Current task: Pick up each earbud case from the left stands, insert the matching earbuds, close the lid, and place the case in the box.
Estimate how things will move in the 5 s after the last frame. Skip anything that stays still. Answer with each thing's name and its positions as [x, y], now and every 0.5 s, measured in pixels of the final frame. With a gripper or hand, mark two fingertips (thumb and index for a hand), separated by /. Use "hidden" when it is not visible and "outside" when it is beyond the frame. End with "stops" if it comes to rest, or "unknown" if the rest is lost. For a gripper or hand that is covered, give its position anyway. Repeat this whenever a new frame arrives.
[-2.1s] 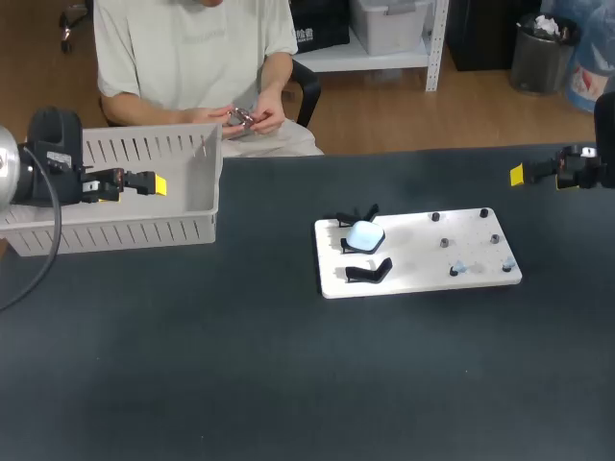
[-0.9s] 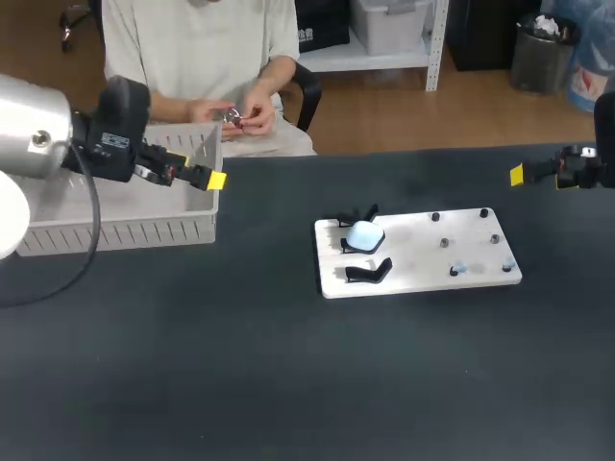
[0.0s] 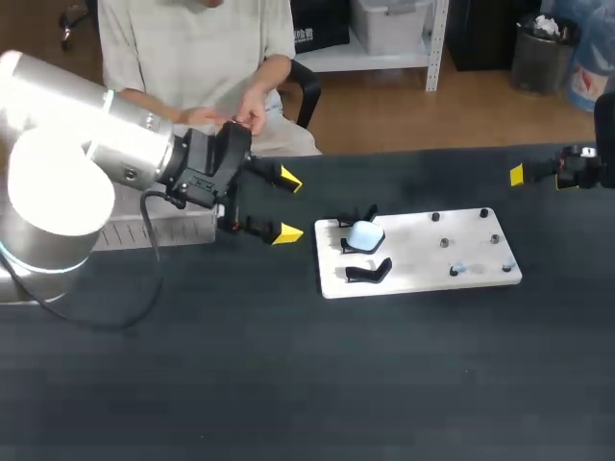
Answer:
light blue earbud case: [365, 236] [365, 236] [365, 236] [365, 236] [365, 236] [365, 236] [366, 236] [365, 229] [363, 217] [363, 212] [363, 211]
metal ring puzzle: [232, 123] [241, 119] [240, 121] [234, 126] [234, 118] [240, 112] [240, 121] [240, 124] [240, 123] [241, 121] [242, 114]
hand on the right: [238, 120]/[252, 132] [242, 106]/[247, 127] [234, 109]/[248, 130] [243, 118]/[246, 128] [239, 112]/[239, 126] [247, 106]/[245, 121] [248, 111]/[248, 126] [248, 117]/[249, 129] [245, 116]/[247, 128] [241, 114]/[251, 123] [239, 107]/[255, 116]
robot's left gripper: [298, 188]/[298, 233] [331, 211]/[330, 249] [344, 227]/[344, 249] [352, 232]/[352, 249] [356, 231]/[357, 247] [359, 231]/[360, 246] [361, 233]/[363, 246] [364, 233]/[365, 243] [362, 207]/[362, 218] stops

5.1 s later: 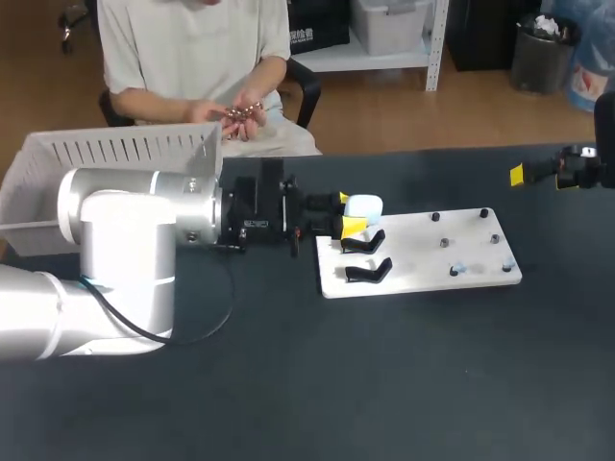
metal ring puzzle: [242, 112] [237, 121] [242, 118] [242, 116] [236, 119] [236, 121] [237, 125] [238, 131] stops
hand on the left: [227, 109]/[232, 120] [229, 115]/[232, 125] [229, 111]/[232, 120] [234, 112]/[236, 123] [229, 116]/[232, 128] [224, 114]/[227, 124] [223, 114]/[225, 124] [223, 119]/[224, 130] stops
hand on the right: [238, 106]/[256, 114] [240, 112]/[243, 128] [237, 107]/[247, 128] [245, 104]/[247, 128] [247, 114]/[237, 134] [244, 112]/[246, 127] [240, 114]/[251, 127] [237, 123]/[250, 136] [237, 127]/[248, 140] [234, 125]/[247, 139] [238, 122]/[246, 136]
robot's right gripper: [516, 181]/[558, 184] [498, 186]/[540, 185] [449, 207]/[490, 196] [410, 221]/[454, 208] [379, 220]/[421, 204] [371, 218]/[413, 204] [376, 203]/[418, 191] [419, 201]/[463, 183] [475, 242]/[528, 223] [497, 264]/[527, 253] [496, 273]/[525, 264]

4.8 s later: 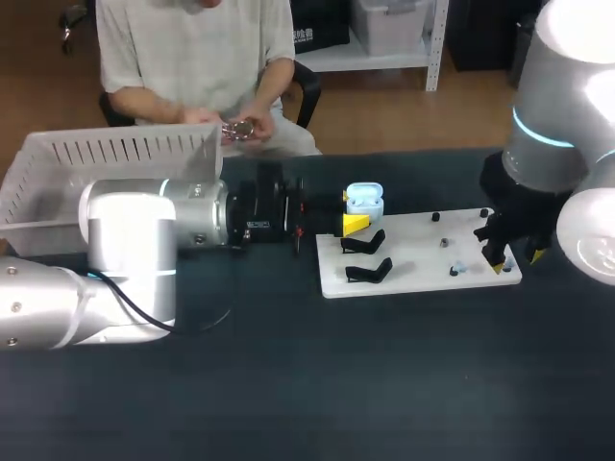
light blue earbud: [509, 263] [509, 263] [509, 263] [510, 263] [508, 256] [490, 228] [434, 204] [391, 196] [389, 192] [392, 187] [394, 193]
hand on the left: [222, 123]/[228, 135] [219, 123]/[223, 134] [219, 124]/[222, 135] [229, 128]/[224, 137] [230, 126]/[223, 135] [226, 125]/[222, 135] [228, 123]/[223, 131] [227, 116]/[224, 122] [227, 115]/[223, 122] [226, 118]/[223, 126] [222, 119]/[222, 129]
hand on the right: [233, 122]/[248, 136] [243, 124]/[244, 136] [237, 129]/[242, 140] [240, 129]/[247, 138] [243, 127]/[249, 136] [239, 124]/[247, 131] [239, 121]/[243, 127] [239, 115]/[242, 124] [233, 113]/[243, 128] [235, 116]/[240, 138] [232, 116]/[237, 139]
robot's right gripper: [500, 269]/[528, 259] [500, 269]/[527, 262] [503, 270]/[524, 264] [507, 269]/[518, 266] [509, 267]/[518, 264] [499, 247]/[510, 244] [429, 205]/[440, 201] [389, 203]/[399, 199] [387, 197]/[398, 193] [391, 187]/[403, 188] [393, 194]/[405, 194]

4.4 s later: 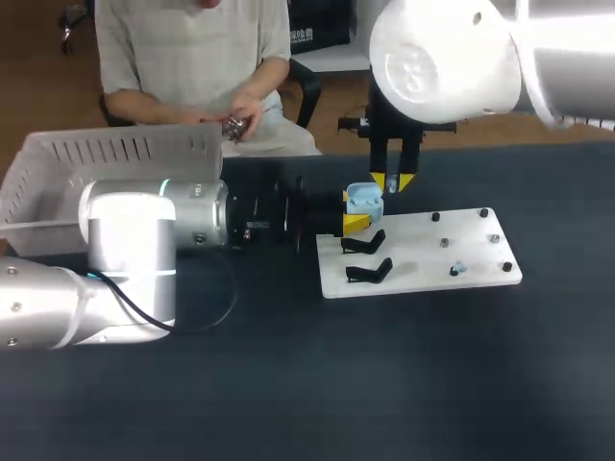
light blue earbud case: [364, 204] [371, 207] [377, 211] [383, 214] stops
light blue earbud: [392, 185] [394, 191] [396, 198] [398, 204] [393, 204] [388, 204] [388, 204] [390, 205] [391, 207] [392, 209] [393, 213]
hand on the left: [227, 117]/[223, 126] [223, 119]/[222, 128] [219, 120]/[222, 131] [215, 122]/[221, 134] [217, 122]/[221, 133] [220, 121]/[222, 133] [224, 117]/[224, 134] [228, 117]/[225, 134] [226, 116]/[227, 132] [221, 111]/[228, 129] [227, 109]/[229, 127]
hand on the right: [235, 116]/[241, 137] [233, 116]/[238, 139] [230, 116]/[234, 140] [227, 115]/[231, 141] [234, 118]/[234, 139] [241, 120]/[238, 138] [245, 125]/[237, 138] [244, 126]/[237, 137] [243, 122]/[236, 133] [243, 117]/[234, 129] [245, 112]/[236, 127]
robot's left gripper: [367, 206]/[367, 217] [367, 206]/[367, 217] [376, 215]/[376, 227] [385, 217]/[386, 229] stops
robot's right gripper: [390, 188]/[401, 188] [393, 194]/[405, 194] [400, 194]/[411, 196] [399, 204]/[410, 208] [397, 207]/[408, 211] [389, 206]/[399, 209] [388, 206]/[398, 210] [392, 207]/[402, 211] [393, 210]/[403, 213] [392, 212]/[402, 216] [382, 210]/[405, 217]

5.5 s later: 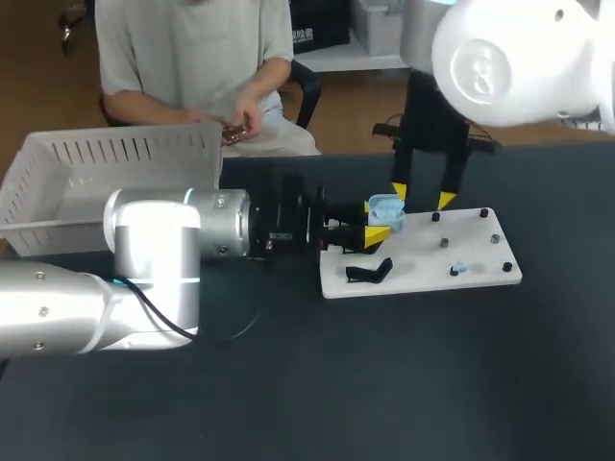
light blue earbud: [459, 267] [459, 267] [459, 267] [459, 267] [459, 267] [459, 267] [460, 267] [463, 260] [466, 247] [462, 233] [435, 215]
metal ring puzzle: [234, 134] [236, 127] [236, 121] [239, 124] [242, 126] [240, 127] stops
hand on the left: [223, 122]/[226, 139] [229, 118]/[229, 130] [231, 115]/[228, 124] [231, 119]/[228, 127] [233, 119]/[229, 129] [231, 120]/[228, 128] [228, 121]/[225, 129] [227, 123]/[224, 131] stops
hand on the right: [237, 125]/[243, 135] [243, 119]/[242, 131] [243, 114]/[242, 126] [247, 116]/[248, 127] [254, 119]/[255, 129] [252, 119]/[251, 131] [250, 123]/[252, 134] [249, 126]/[252, 135] [249, 126]/[248, 135] [249, 125]/[245, 135] [252, 122]/[249, 132]
robot's right gripper: [409, 202]/[440, 208] [459, 241]/[489, 246] [461, 267]/[488, 272] [456, 267]/[480, 272] [457, 269]/[476, 273] [457, 270]/[473, 273] [457, 270]/[471, 273] [459, 270]/[468, 272] [459, 263]/[468, 266] [466, 234]/[476, 236] [434, 206]/[445, 206]

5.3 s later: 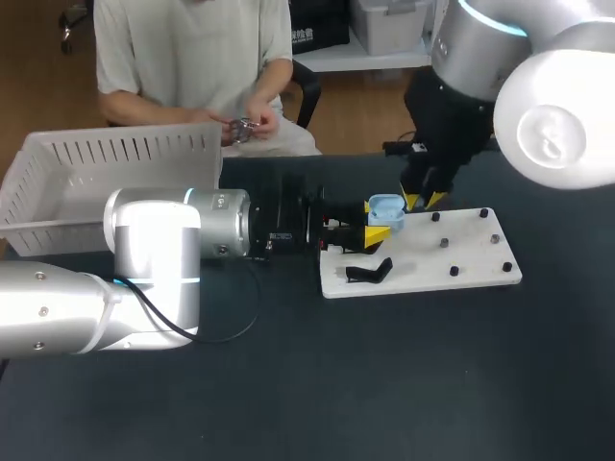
light blue earbud: [418, 204] [418, 202] [407, 201] [397, 201] [389, 204] [384, 206] [382, 207] [381, 208] [381, 208] stops
metal ring puzzle: [241, 130] [238, 125] [238, 127] [237, 130] [237, 135] [238, 140] [240, 145] [240, 147] [238, 145] [235, 140] [232, 136]
hand on the left: [233, 121]/[230, 134] [236, 116]/[233, 125] [234, 119]/[230, 127] [233, 123]/[229, 131] [238, 126]/[235, 141] [238, 130]/[240, 150] [234, 136]/[238, 154] [232, 140]/[234, 154] [229, 140]/[234, 154] [227, 138]/[234, 152] [225, 136]/[234, 150]
hand on the right: [254, 120]/[252, 131] [251, 119]/[246, 129] [250, 120]/[247, 131] [249, 121]/[248, 134] [248, 128]/[247, 140] [246, 134]/[249, 146] [246, 141]/[254, 151] [246, 145]/[255, 153] [245, 143]/[250, 153] [242, 140]/[246, 150] [239, 137]/[242, 148]
robot's right gripper: [415, 205]/[426, 205] [415, 203]/[426, 203] [403, 205]/[413, 203] [392, 203]/[402, 201] [383, 207]/[393, 204] [381, 208]/[391, 206] [379, 209]/[389, 206] [378, 210]/[388, 207] [377, 210]/[387, 208] [378, 214]/[388, 211] [363, 204]/[399, 197]

